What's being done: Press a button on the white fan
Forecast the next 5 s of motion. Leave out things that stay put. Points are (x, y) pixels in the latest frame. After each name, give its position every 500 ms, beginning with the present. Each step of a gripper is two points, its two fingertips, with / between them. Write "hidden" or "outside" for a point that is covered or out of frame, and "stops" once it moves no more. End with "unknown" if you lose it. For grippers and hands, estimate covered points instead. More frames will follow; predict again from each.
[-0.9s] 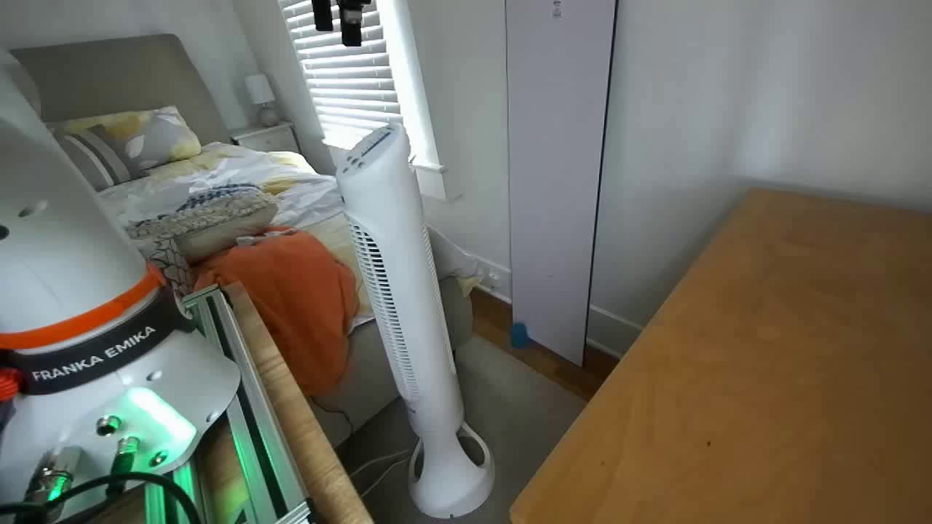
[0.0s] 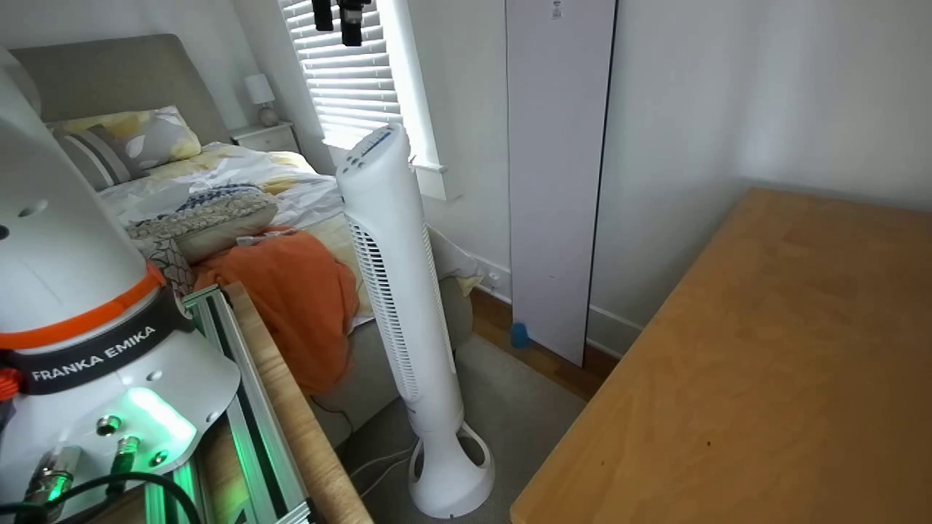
gripper: (353, 47)/(327, 34) (353, 47)/(327, 34) (353, 47)/(327, 34) (353, 47)/(327, 34) (342, 61)/(310, 52) (330, 106)/(313, 101) (328, 130)/(327, 130) (340, 149)/(340, 149) (341, 158)/(341, 158) (347, 161)/(347, 161) (349, 164)/(349, 164)

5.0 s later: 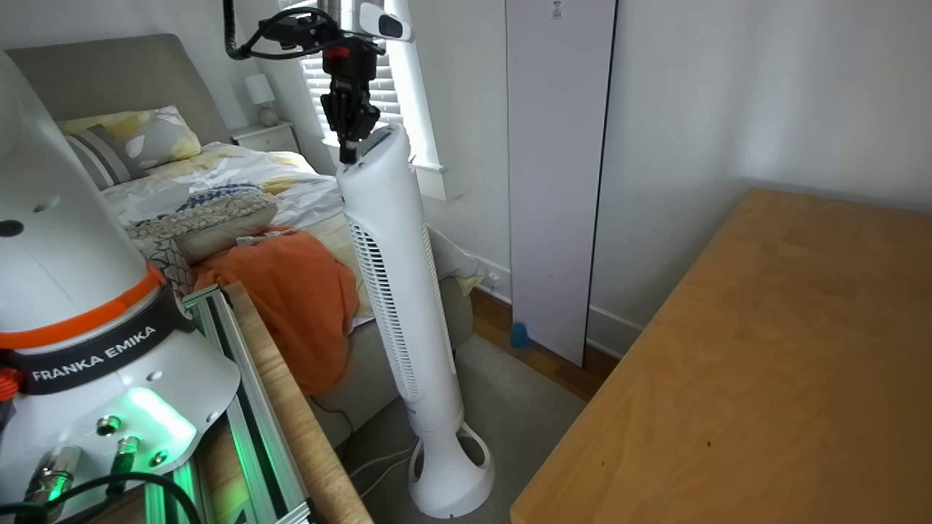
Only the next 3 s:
gripper: (349, 164)/(349, 164) (351, 163)/(351, 163) (349, 163)/(349, 163) (347, 164)/(347, 164) (333, 149)/(333, 148) (310, 101)/(303, 101) (303, 40)/(284, 43)

